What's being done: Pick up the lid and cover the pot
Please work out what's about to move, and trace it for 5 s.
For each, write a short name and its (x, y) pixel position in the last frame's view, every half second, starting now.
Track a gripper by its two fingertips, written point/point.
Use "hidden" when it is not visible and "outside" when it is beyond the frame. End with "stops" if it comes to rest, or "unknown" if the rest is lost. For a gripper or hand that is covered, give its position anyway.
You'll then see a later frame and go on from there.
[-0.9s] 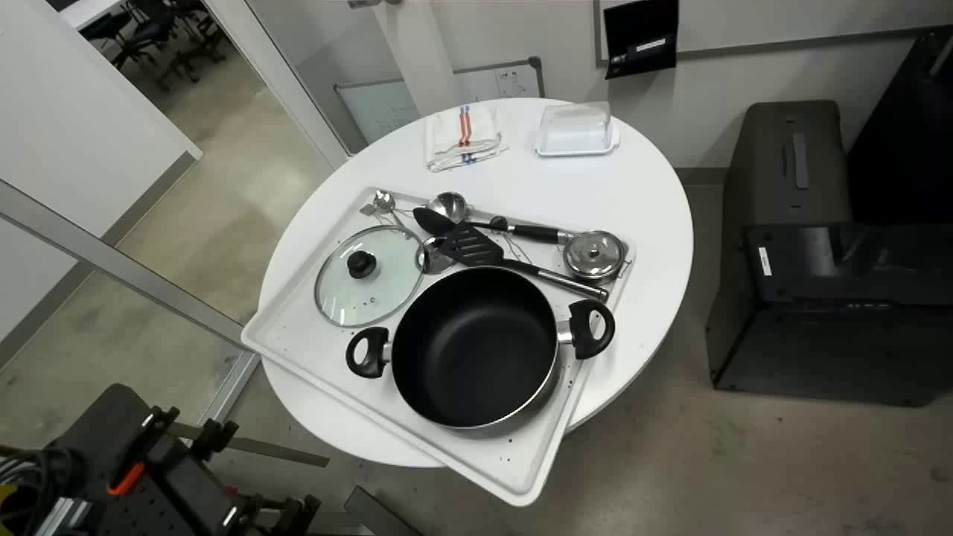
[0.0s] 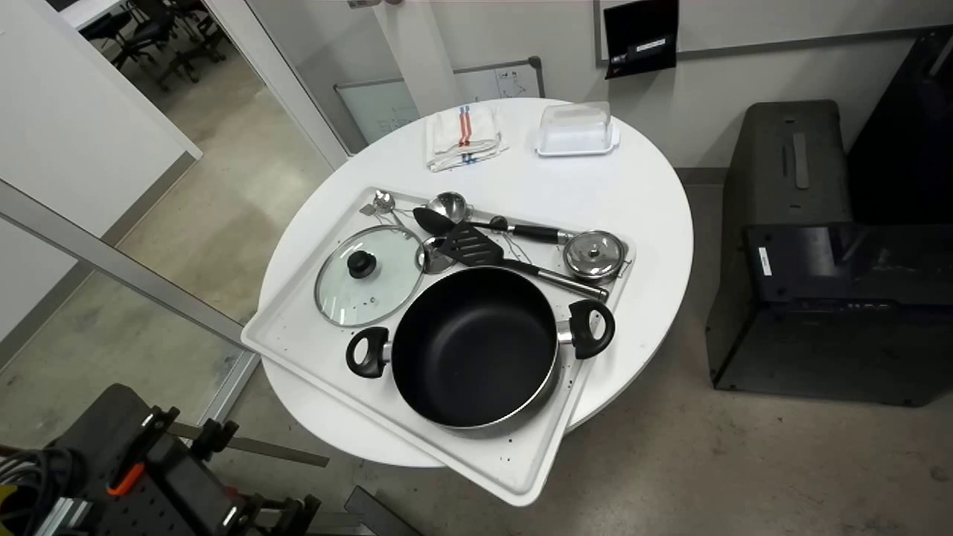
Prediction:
glass lid with black knob: (369, 275) (369, 275) (369, 275) (369, 275) (369, 275) (369, 275) (369, 275) (369, 275) (369, 275) (364, 276) (348, 274)
gripper: outside (40, 280)/outside (165, 262)/(110, 257) (253, 251)/(204, 249) (320, 246)/(276, 244) (357, 247)/(318, 248) (369, 251)/(331, 255) (376, 255)/(339, 260) (372, 261)/(346, 264) (369, 261)/(349, 264) (350, 260)/(330, 262)

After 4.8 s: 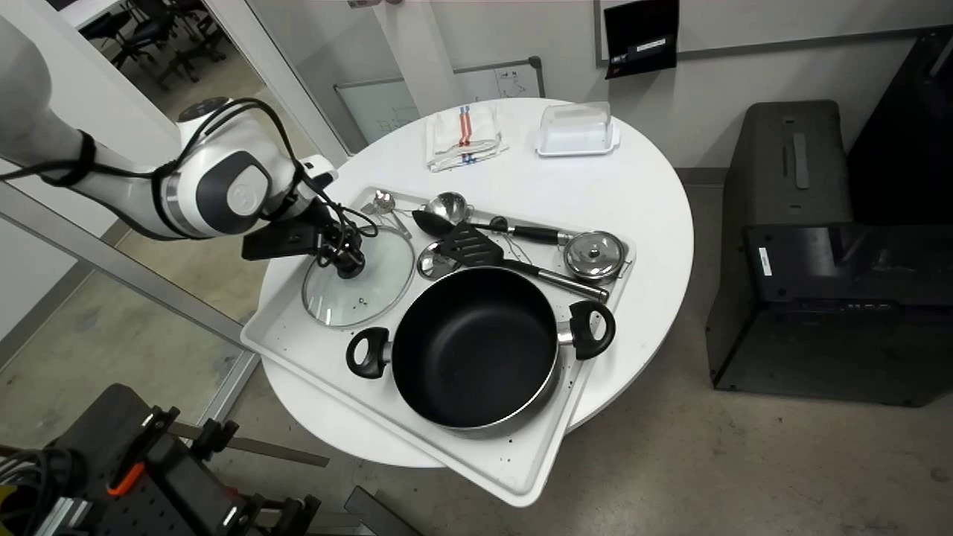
glass lid with black knob: (359, 275) (332, 271) (332, 261) (354, 261) (385, 280) (416, 302) (447, 323) (465, 338) (471, 339) stops
gripper: (361, 261)/(341, 264) (334, 255)/(313, 257) (334, 244)/(311, 245) (354, 243)/(331, 241) (399, 264)/(375, 258) (432, 289)/(409, 279) (446, 308)/(423, 295) (462, 326)/(440, 311) (472, 326)/(450, 310) stops

